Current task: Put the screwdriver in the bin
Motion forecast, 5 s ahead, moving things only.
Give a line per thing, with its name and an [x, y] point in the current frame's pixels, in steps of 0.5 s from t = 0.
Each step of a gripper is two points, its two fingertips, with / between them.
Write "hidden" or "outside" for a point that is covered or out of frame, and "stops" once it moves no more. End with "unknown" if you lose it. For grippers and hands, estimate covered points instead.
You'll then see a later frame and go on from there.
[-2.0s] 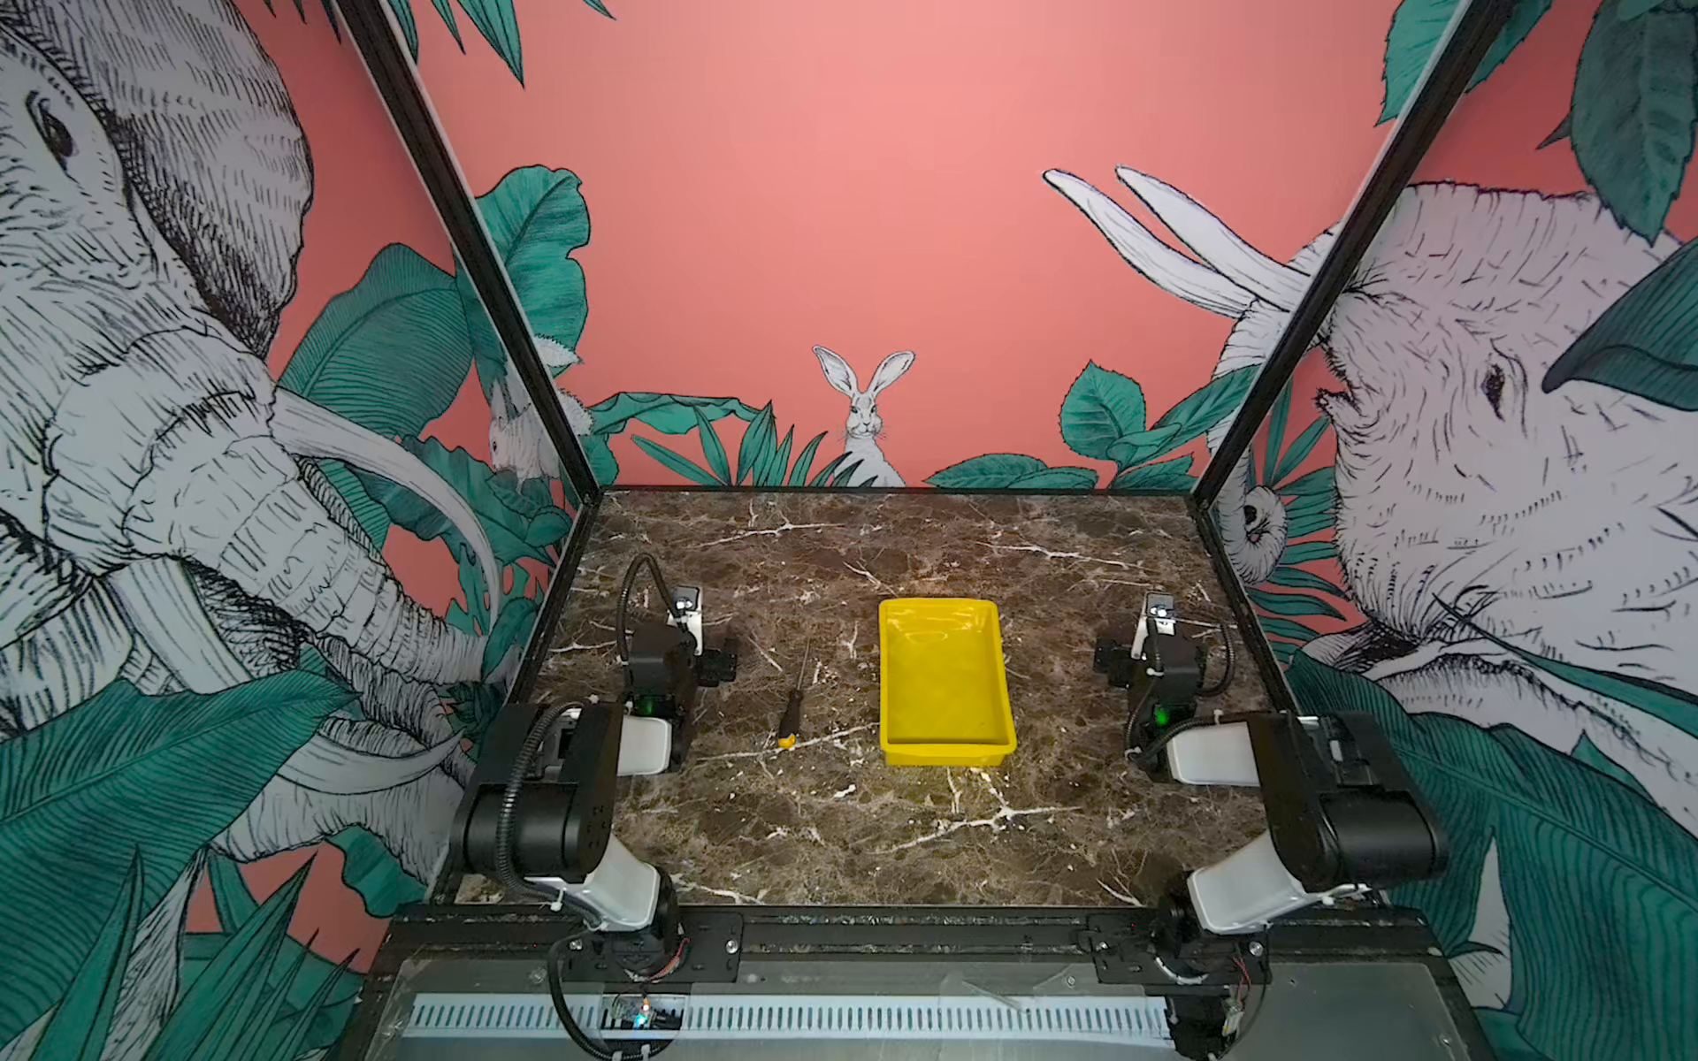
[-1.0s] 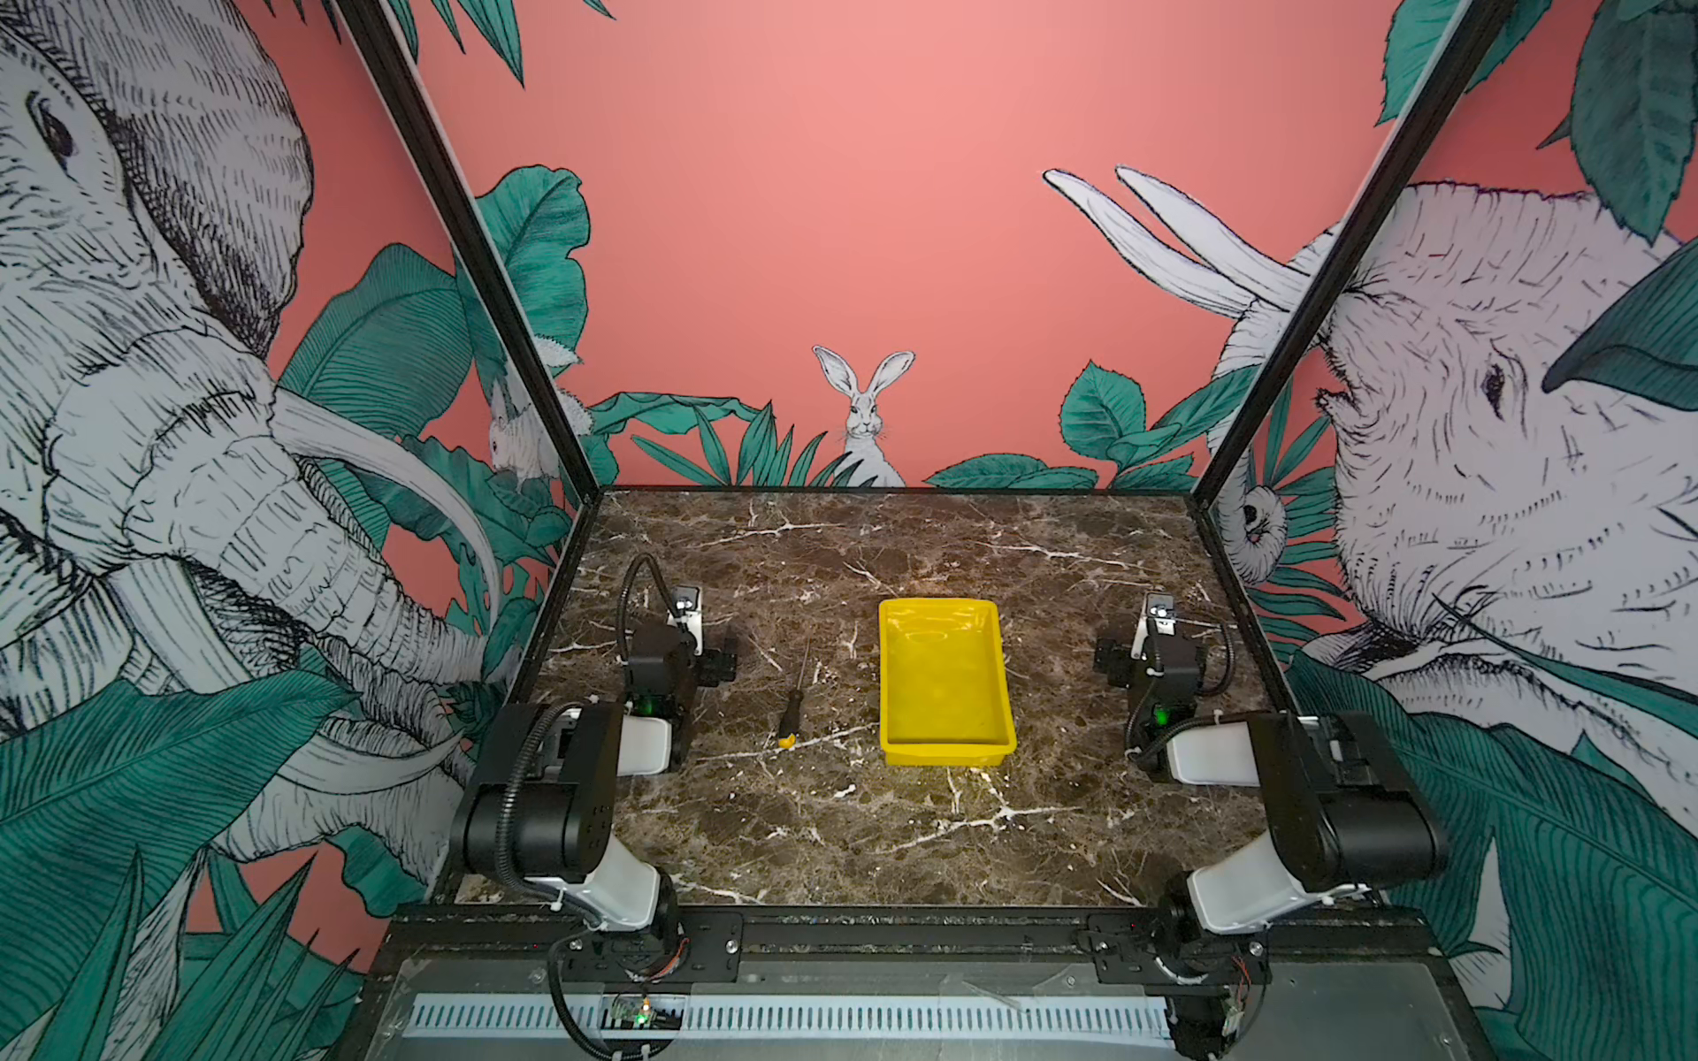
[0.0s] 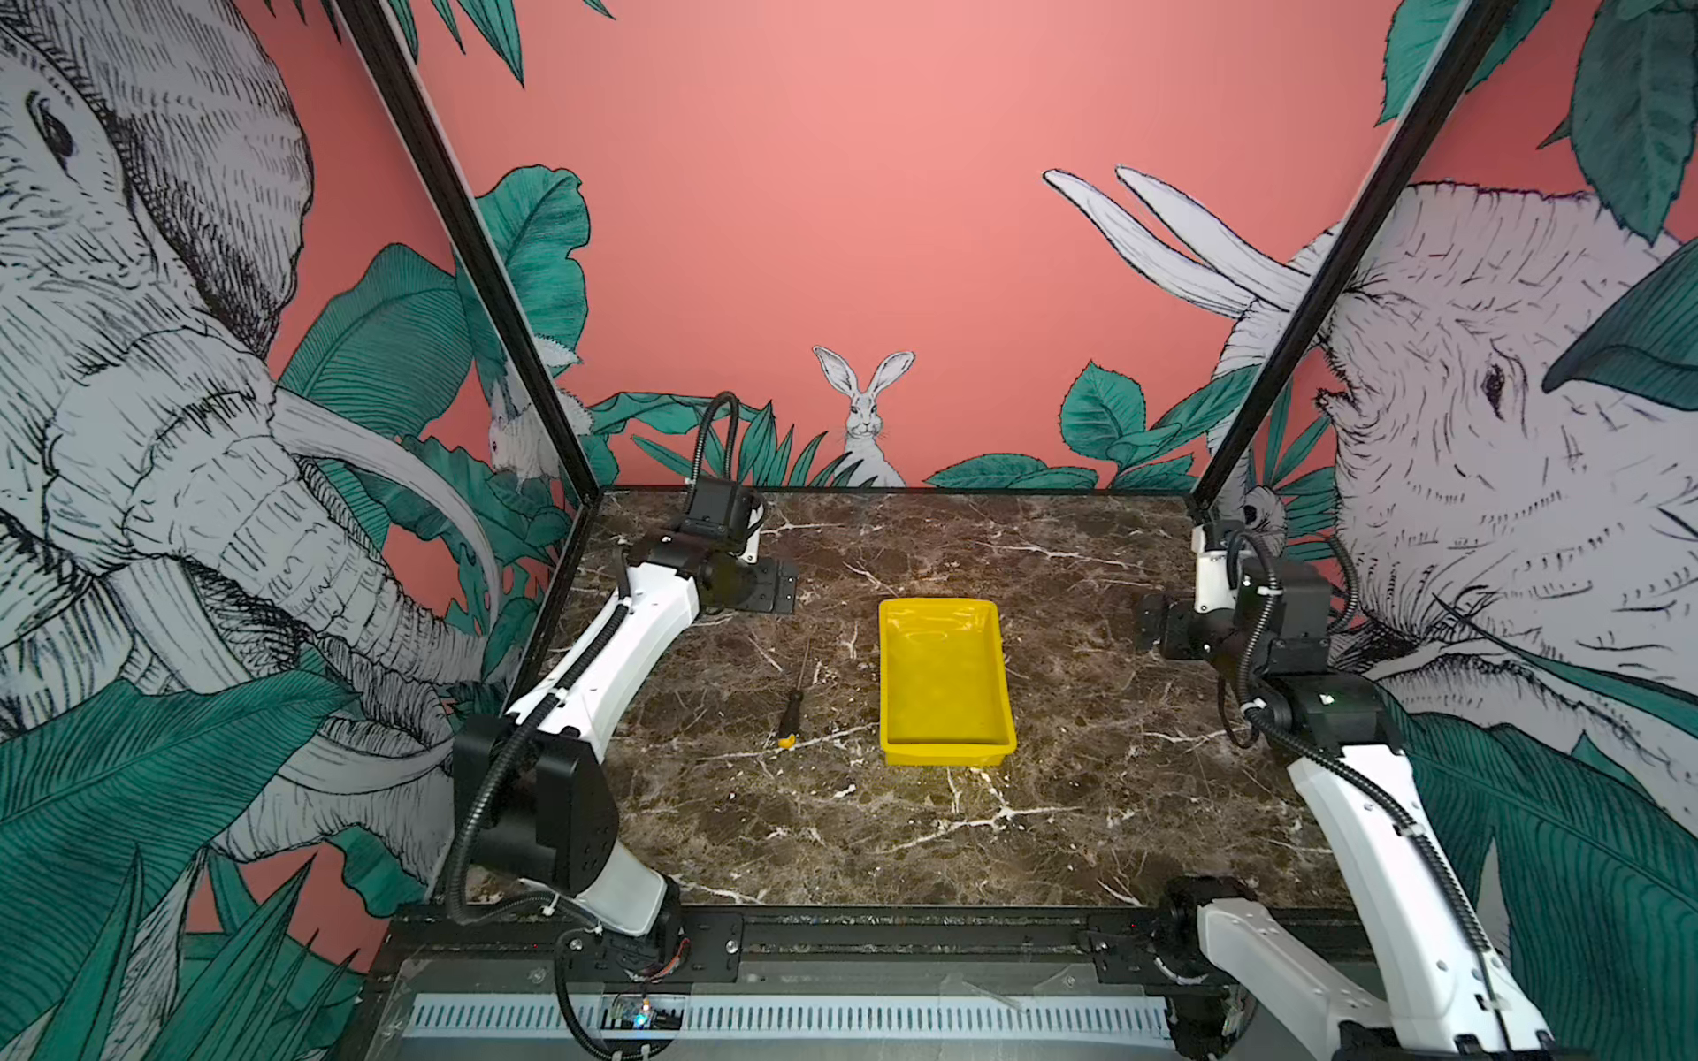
robot's left gripper: [723, 588]/[788, 590] [720, 588]/[785, 588] [726, 590]/[791, 591] [736, 671]/[800, 671] [760, 702]/[804, 699] [768, 714]/[804, 712] [775, 723]/[806, 721] [788, 727]/[799, 725] [767, 731]/[781, 729] [771, 710]/[786, 707] [869, 668]/[884, 670]
robot's right gripper: [1130, 596]/[1205, 597] [1086, 647]/[1149, 640] [1048, 670]/[1098, 654] [1028, 675]/[1068, 662] [1020, 686]/[1056, 679] [1023, 688]/[1060, 682] [1020, 685]/[1058, 682] [1009, 673]/[1045, 673] [996, 652]/[1028, 652] [1004, 656]/[1034, 651] [1035, 690]/[1074, 680]

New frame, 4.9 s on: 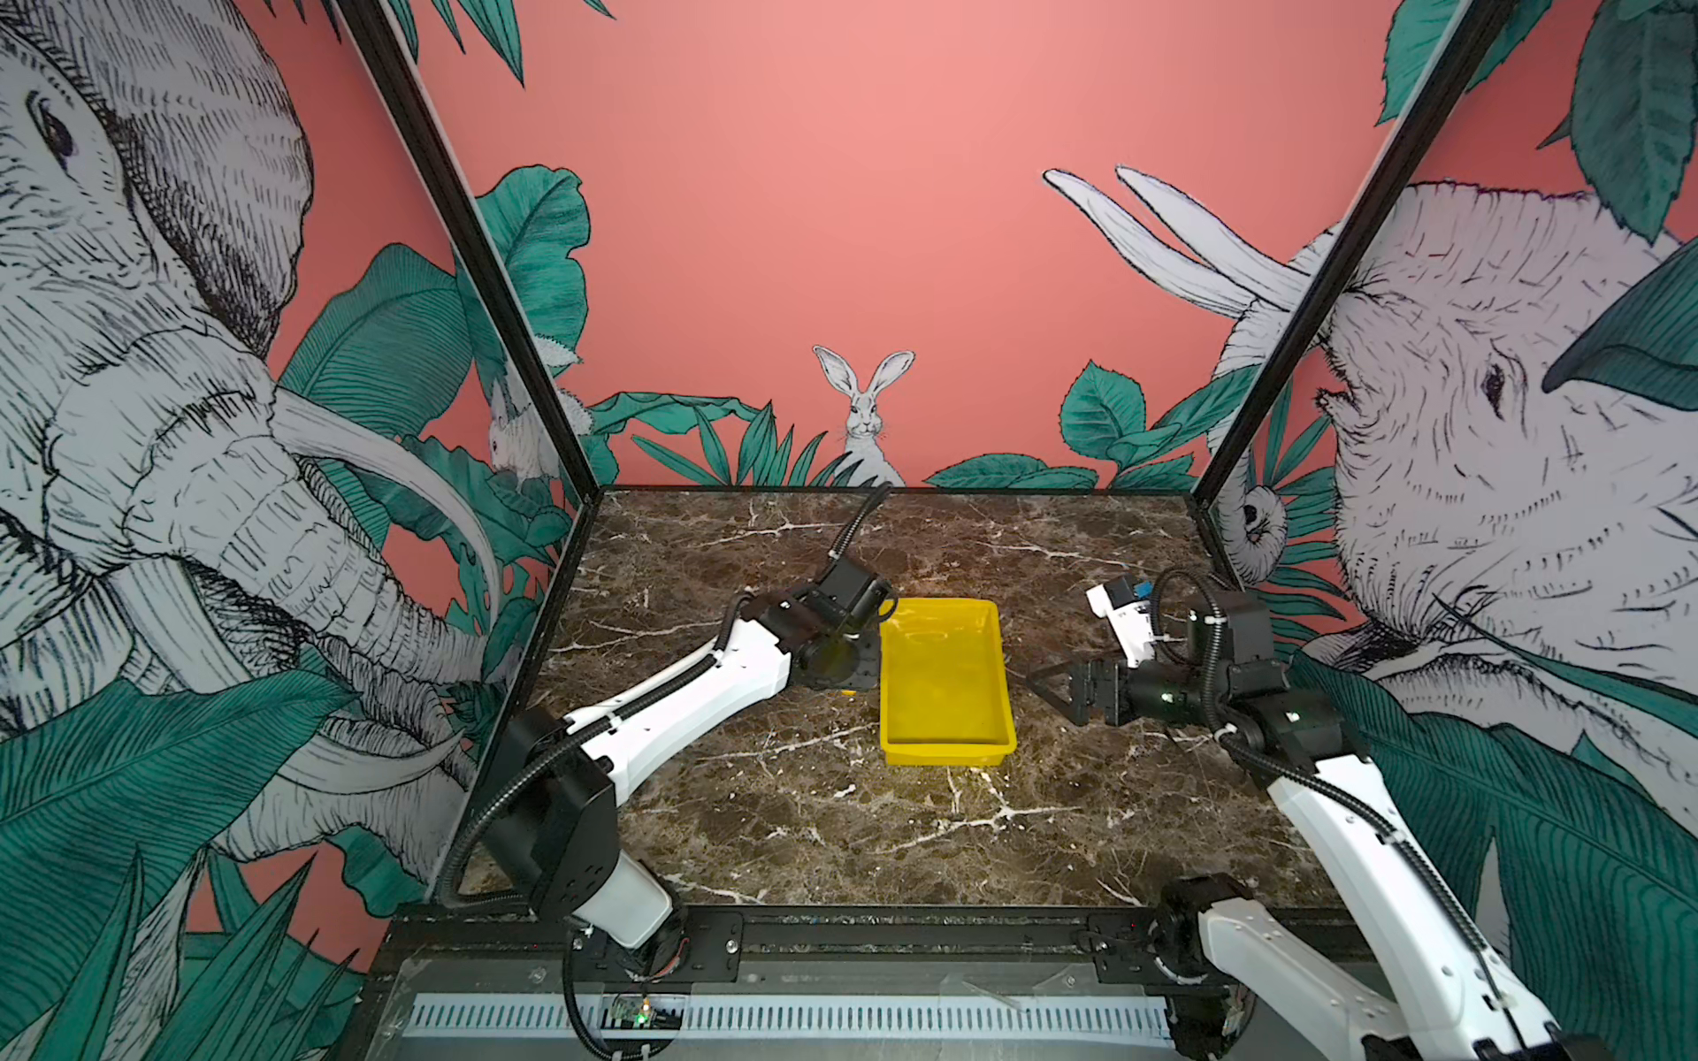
robot's left gripper: [848, 669]/[863, 669] [910, 687]/[924, 690] [930, 716]/[943, 721] [935, 714]/[949, 719] [934, 712]/[948, 717] [926, 705]/[955, 714] [919, 669]/[977, 688] [860, 594]/[931, 622] [722, 586]/[799, 605] [643, 576]/[720, 580] [624, 638]/[692, 630]
robot's right gripper: [1029, 682]/[1066, 673] [1053, 716]/[1098, 707] [1064, 737]/[1115, 727] [1072, 751]/[1125, 740] [1074, 756]/[1127, 744] [1076, 755]/[1130, 744] [1064, 708]/[1118, 702] [1050, 625]/[1106, 630] [1054, 592]/[1115, 594] [1096, 598]/[1168, 594] [1102, 615]/[1173, 611]

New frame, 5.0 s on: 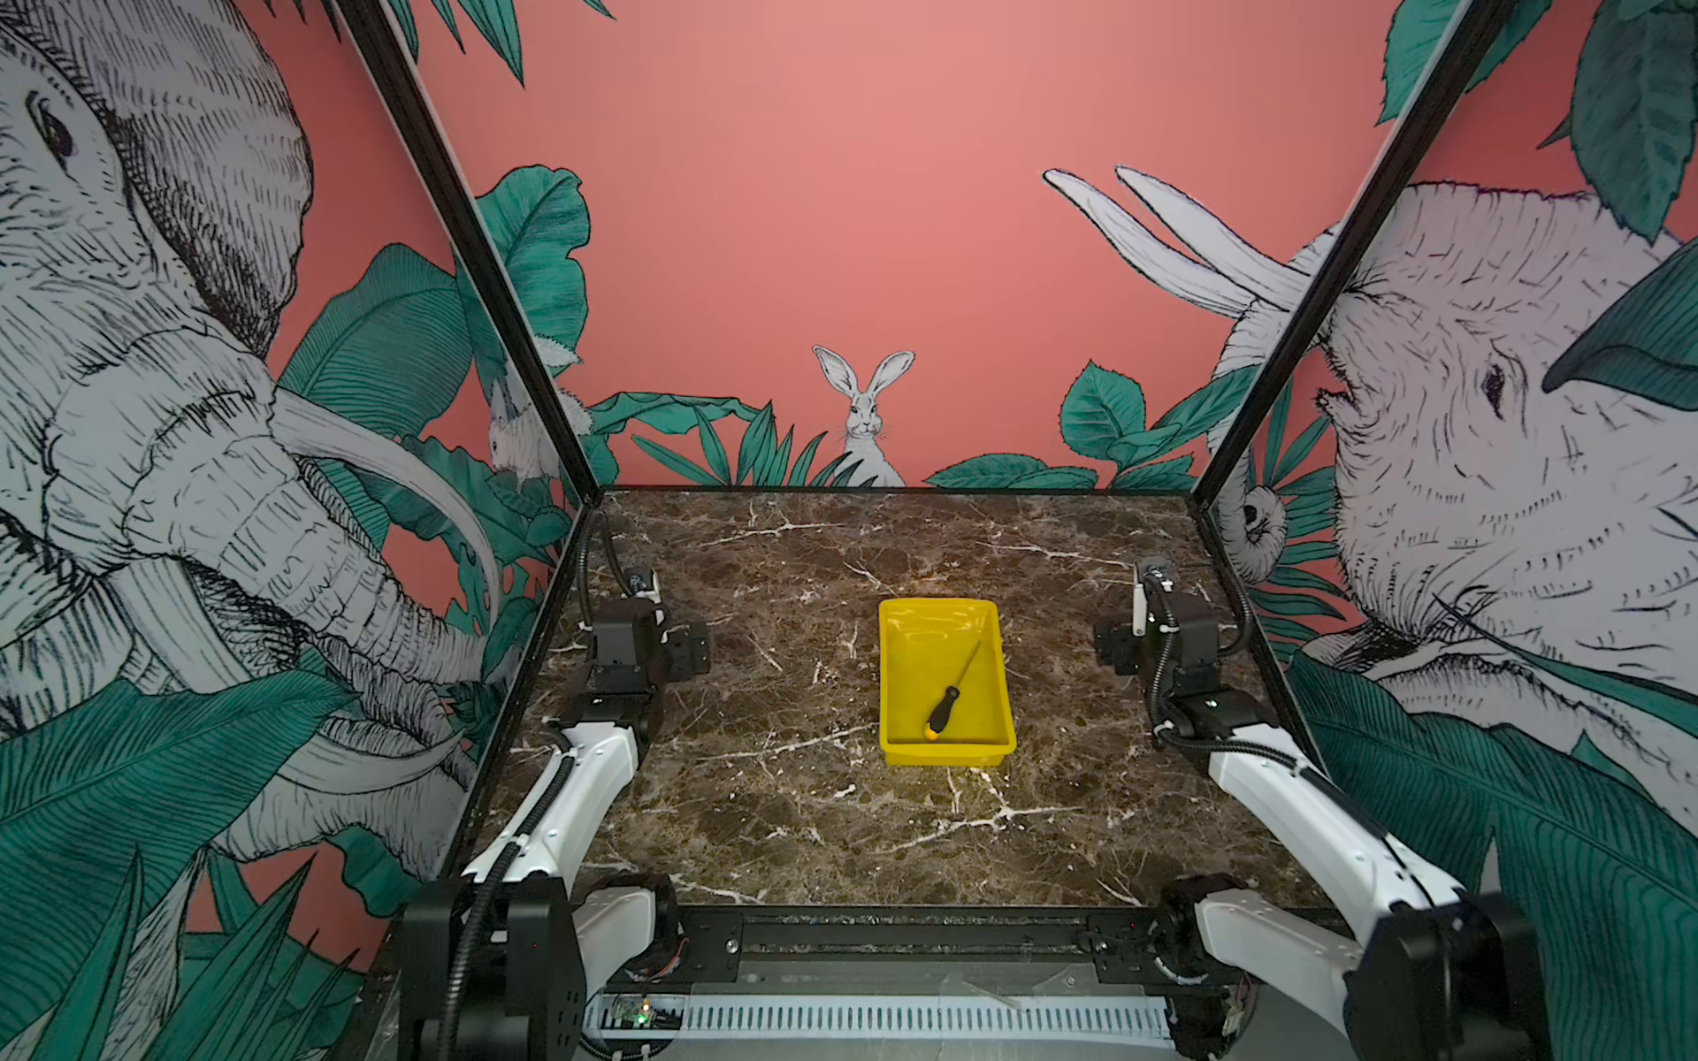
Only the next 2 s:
robot's left gripper: [624, 636]/[693, 628] [643, 632]/[707, 628] [658, 625]/[719, 626] stops
robot's right gripper: [1107, 614]/[1179, 611] [1083, 624]/[1148, 620] [1088, 655]/[1151, 653] [1096, 627]/[1159, 630] [1096, 627]/[1159, 631]

